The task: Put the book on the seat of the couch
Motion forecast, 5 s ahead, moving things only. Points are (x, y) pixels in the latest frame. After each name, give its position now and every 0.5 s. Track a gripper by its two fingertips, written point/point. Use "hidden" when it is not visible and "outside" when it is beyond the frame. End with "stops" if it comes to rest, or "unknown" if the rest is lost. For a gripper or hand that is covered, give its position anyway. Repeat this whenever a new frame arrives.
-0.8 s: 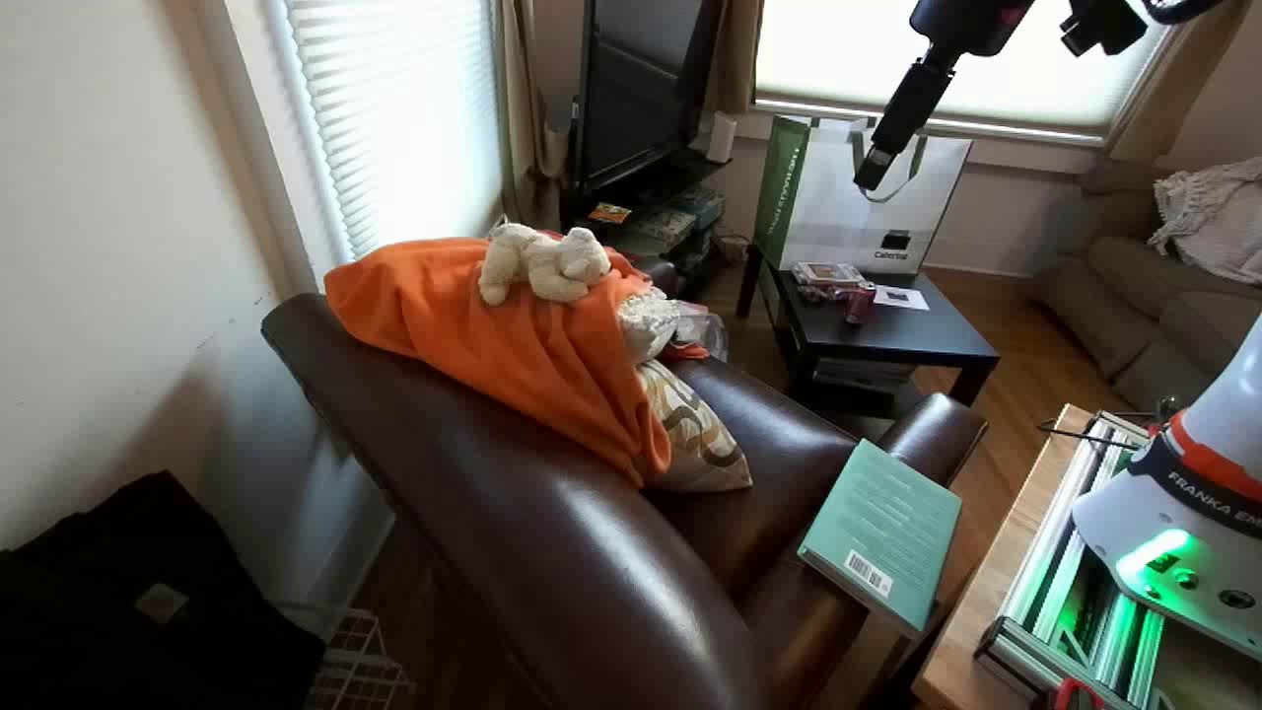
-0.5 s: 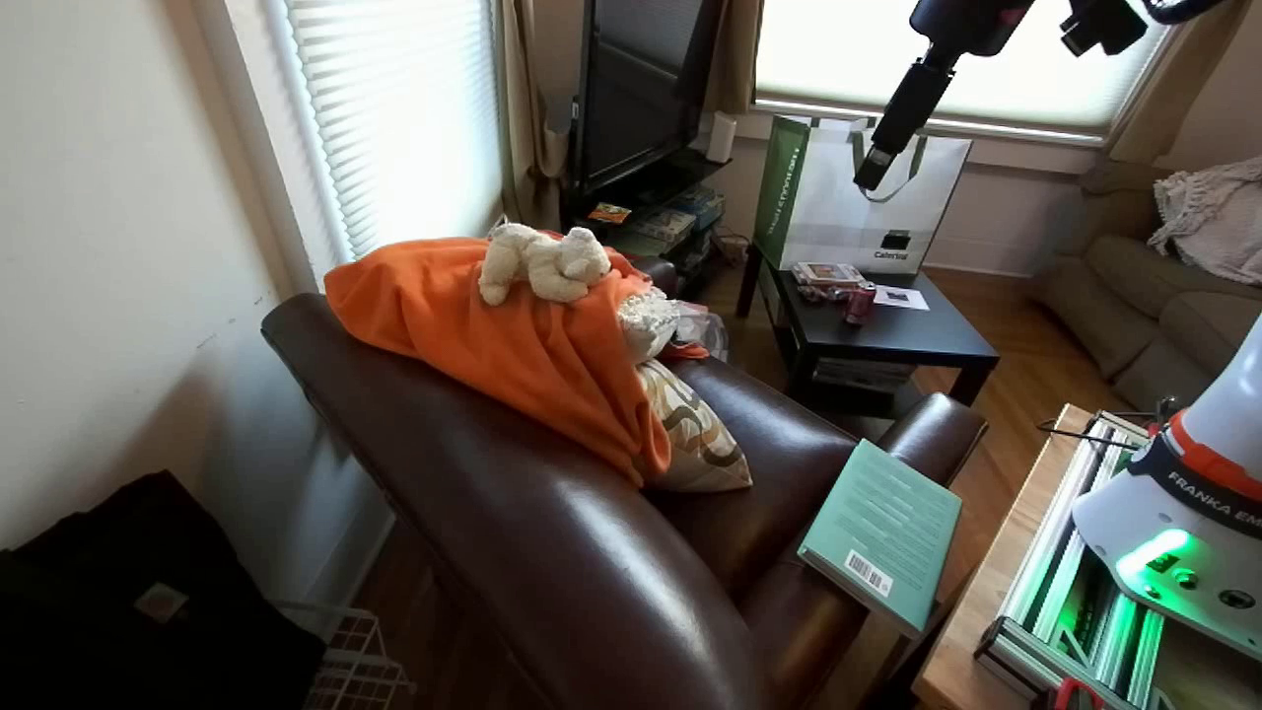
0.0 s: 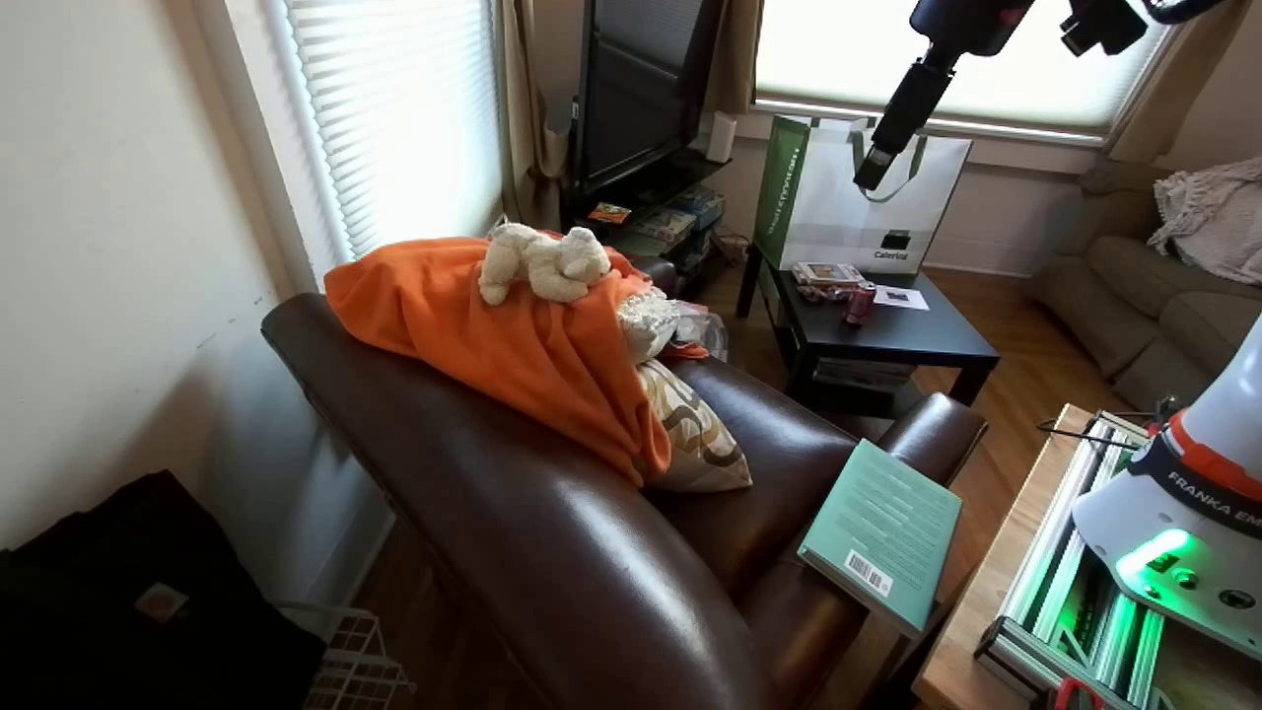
gripper: (882, 154)/(864, 185) (876, 218)/(859, 236) (858, 311)/(826, 323) (836, 330)/(825, 338) (833, 329)/(834, 335) (828, 364)/(851, 366) (808, 397)/(834, 397) (804, 432)/(838, 424) (831, 450)/(863, 424) (829, 463)/(854, 437) (836, 486)/(858, 462)

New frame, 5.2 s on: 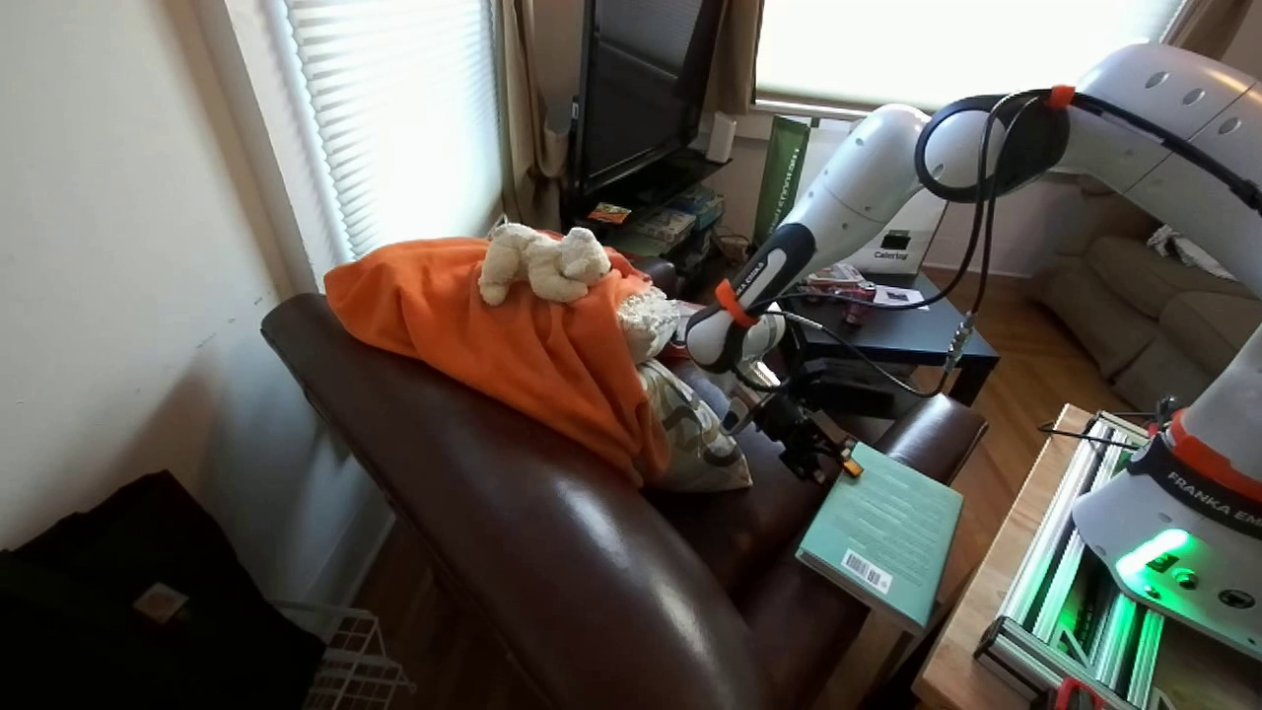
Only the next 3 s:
green hardcover book: (881, 534) (883, 532) (879, 501) (849, 416) (792, 387) (772, 433) (755, 473)
gripper: (838, 490)/(859, 472) (847, 480)/(860, 473) (859, 439)/(871, 432) (852, 354)/(864, 349) (777, 334)/(787, 336) (743, 423)/(753, 429) (746, 399)/(772, 421)

